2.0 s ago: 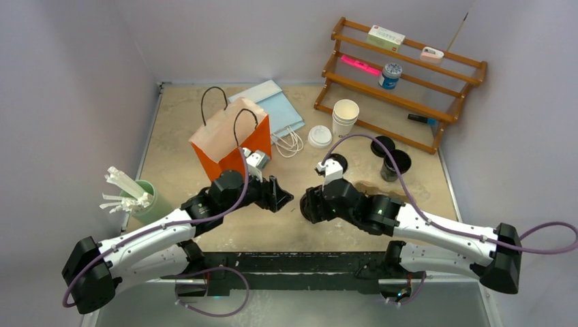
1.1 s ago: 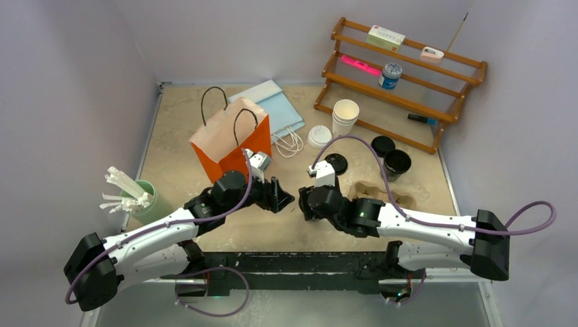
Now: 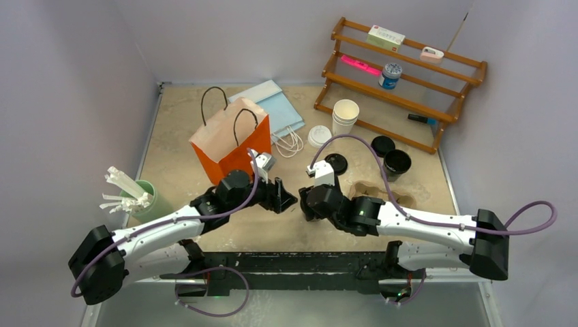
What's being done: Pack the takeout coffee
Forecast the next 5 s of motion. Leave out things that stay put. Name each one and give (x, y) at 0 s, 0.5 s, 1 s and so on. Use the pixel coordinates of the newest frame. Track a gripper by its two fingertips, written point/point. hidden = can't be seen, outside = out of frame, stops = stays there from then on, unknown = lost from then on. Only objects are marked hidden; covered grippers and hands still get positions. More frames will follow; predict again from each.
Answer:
robot's left gripper: (283, 190)/(296, 198) (288, 193)/(298, 199) (297, 198)/(302, 200) (299, 198)/(304, 200) (299, 197)/(304, 200) (300, 196)/(305, 198) (299, 194)/(305, 197) (294, 189)/(301, 192) (286, 199)/(293, 203) stops
robot's right gripper: (305, 204)/(323, 196) (303, 204)/(321, 196) (305, 205)/(323, 197) (306, 204)/(325, 197) (305, 206)/(324, 200) (305, 205)/(325, 201) (305, 204)/(325, 202) (303, 206)/(323, 205) (299, 208)/(323, 206) (301, 210)/(329, 206) (312, 204)/(336, 202)

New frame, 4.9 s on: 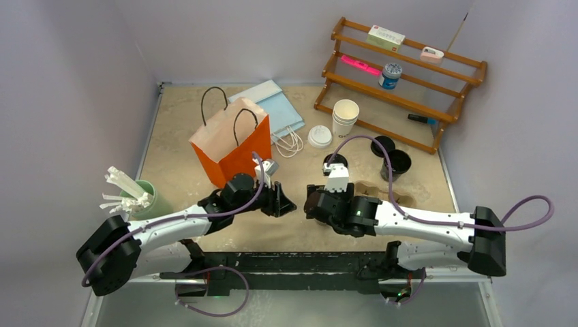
dark coffee cup: hidden hidden (306, 203) (299, 198) (292, 193) (290, 193) (289, 192) (290, 192) hidden hidden hidden
robot's left gripper: (288, 202)/(296, 206) (289, 203)/(296, 207) (280, 195)/(288, 198) (270, 189)/(278, 191) (274, 193)/(281, 194) (268, 195)/(279, 201) (265, 195)/(272, 200) (269, 195)/(279, 201) (277, 203)/(287, 209) (276, 197)/(284, 199) (279, 201)/(286, 201)
robot's right gripper: (310, 204)/(335, 202) (312, 202)/(333, 200) (298, 196)/(318, 195) (285, 186)/(305, 184) (283, 185)/(302, 183) (280, 185)/(300, 181) (281, 187)/(300, 181) (282, 187)/(300, 181) (282, 184)/(301, 181) stops

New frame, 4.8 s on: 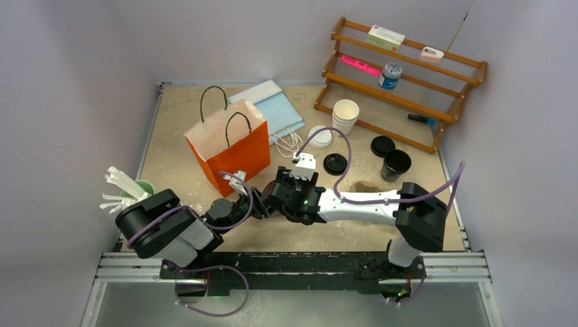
robot's left gripper: (278, 198)/(285, 199) (277, 205)/(286, 205) (278, 192)/(284, 193) (283, 189)/(288, 190) (282, 185)/(286, 185) (275, 187)/(283, 186) (275, 188)/(285, 187) (279, 187)/(282, 186) (279, 189)/(281, 189) (272, 187)/(275, 186) (274, 185)/(277, 184)
robot's right gripper: (283, 180)/(302, 183) (282, 181)/(301, 183) (281, 181)/(301, 183) (283, 179)/(302, 183) (287, 172)/(305, 176) (285, 173)/(304, 177) (281, 177)/(300, 180) (281, 178)/(300, 181) (280, 182)/(301, 184) (273, 181)/(299, 181) (293, 167)/(307, 169)

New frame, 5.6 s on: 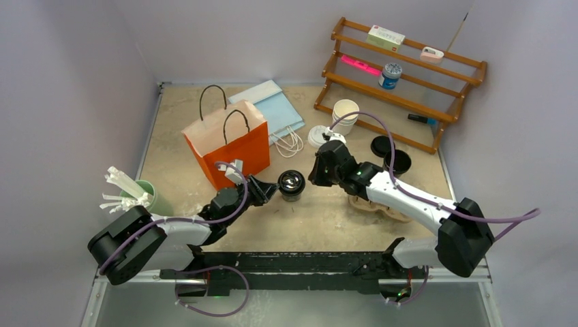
robot's left gripper: (274, 184)/(277, 183) (275, 183)/(278, 183) (277, 181)/(279, 181) (279, 178)/(280, 178) (277, 179)/(279, 179) (277, 180)/(278, 180) (276, 182)/(278, 182) (276, 180)/(279, 180) (277, 176)/(278, 176) (277, 174)/(278, 174) (278, 170)/(280, 170)

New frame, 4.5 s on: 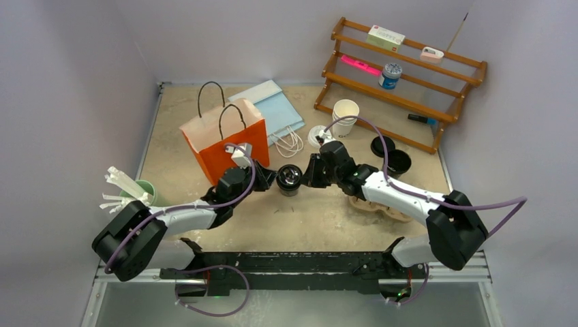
dark coffee cup: (289, 182) (290, 180) (293, 180) (296, 183) (300, 202) (307, 218) (312, 226) hidden (302, 199) (303, 173) (301, 164)
black cup lid: (289, 176) (289, 174) (292, 174) (292, 180) (272, 208) (253, 221) stops
robot's left gripper: (277, 174)/(278, 174) (278, 170)/(280, 170) (282, 170)/(283, 170) (281, 175)/(282, 176) (280, 180)/(282, 181) (280, 181)/(288, 184) (275, 201)/(284, 208) (262, 198)/(272, 204) (251, 196)/(263, 200) (236, 203)/(255, 204) (223, 217)/(243, 211)
robot's right gripper: (300, 184)/(301, 184) (299, 183)/(300, 183) (301, 191)/(306, 191) (302, 182)/(311, 181) (302, 179)/(316, 178) (303, 198)/(324, 191) (300, 241)/(322, 224) (328, 229)/(337, 222) (316, 204)/(316, 204) (314, 167)/(314, 167) (308, 173)/(314, 173)

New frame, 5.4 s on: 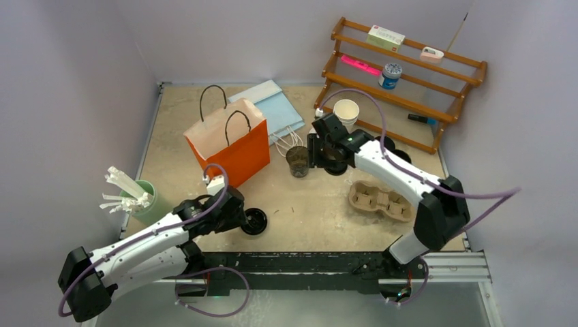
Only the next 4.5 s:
black cup lid: (254, 221) (261, 218) (268, 215) (277, 201) (287, 184) (295, 175) (300, 183) stops
robot's left gripper: (230, 223)/(245, 218) (239, 226)/(248, 223) (252, 221)/(255, 220) (278, 189)/(280, 187) (292, 176)/(292, 174) (290, 177)/(290, 175) (297, 184)/(297, 183) (300, 187)/(301, 186) stops
robot's right gripper: (308, 165)/(319, 165) (310, 163)/(323, 161) (313, 183)/(322, 181) (305, 199)/(314, 190) (308, 194)/(313, 173) (304, 199)/(305, 172) (307, 205)/(310, 170) (305, 207)/(308, 171) (300, 205)/(303, 173) (300, 201)/(304, 175)

